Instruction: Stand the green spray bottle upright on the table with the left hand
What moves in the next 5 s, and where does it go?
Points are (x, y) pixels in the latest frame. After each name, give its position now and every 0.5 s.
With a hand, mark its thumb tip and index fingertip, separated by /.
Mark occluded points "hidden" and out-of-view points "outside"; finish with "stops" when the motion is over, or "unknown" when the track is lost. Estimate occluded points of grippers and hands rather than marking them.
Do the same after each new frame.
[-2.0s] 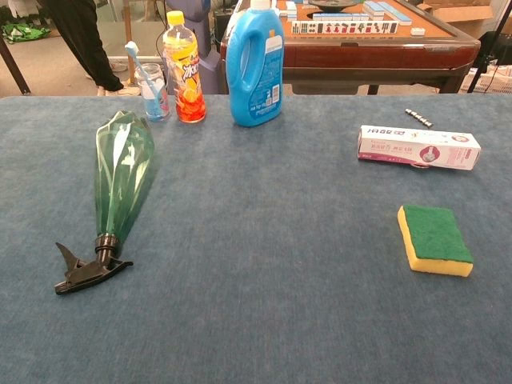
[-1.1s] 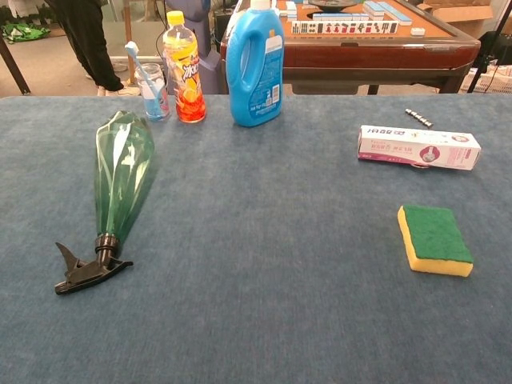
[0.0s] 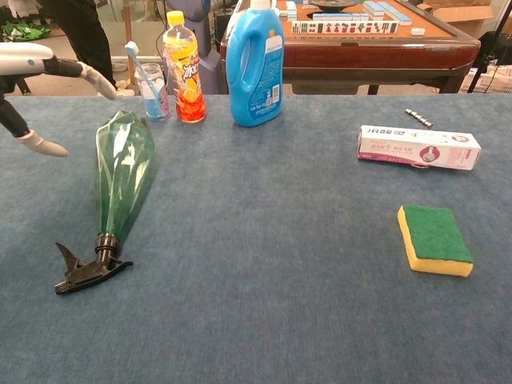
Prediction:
green spray bottle: (118, 190) (118, 190) (120, 190) (120, 185) (105, 172) (103, 168) (103, 168) (103, 168) (103, 168) (104, 174) (103, 164)
left robot hand: (66, 154)/(114, 97) (118, 153)/(150, 110) (139, 149)/(147, 126) (123, 144)/(121, 126) (82, 133)/(82, 116) (115, 137)/(120, 109) (145, 151)/(140, 121) (155, 165)/(143, 137) (154, 177)/(141, 145) (161, 184)/(145, 152) (147, 176)/(143, 146)

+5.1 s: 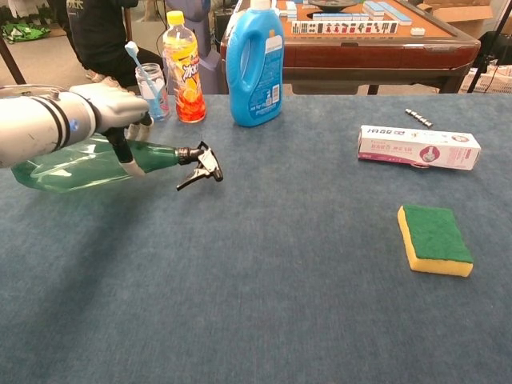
green spray bottle: (102, 162) (128, 128) (143, 107) (148, 106) (144, 112) (133, 116) (127, 116) stops
left robot hand: (143, 174)/(142, 144) (161, 118)/(149, 83) (159, 70)/(151, 49) (159, 75)/(152, 52) (151, 86)/(145, 62) (131, 84)/(127, 66) (120, 75)/(126, 66) (116, 70)/(132, 67) (107, 65)/(124, 66) (73, 56)/(92, 56) outside

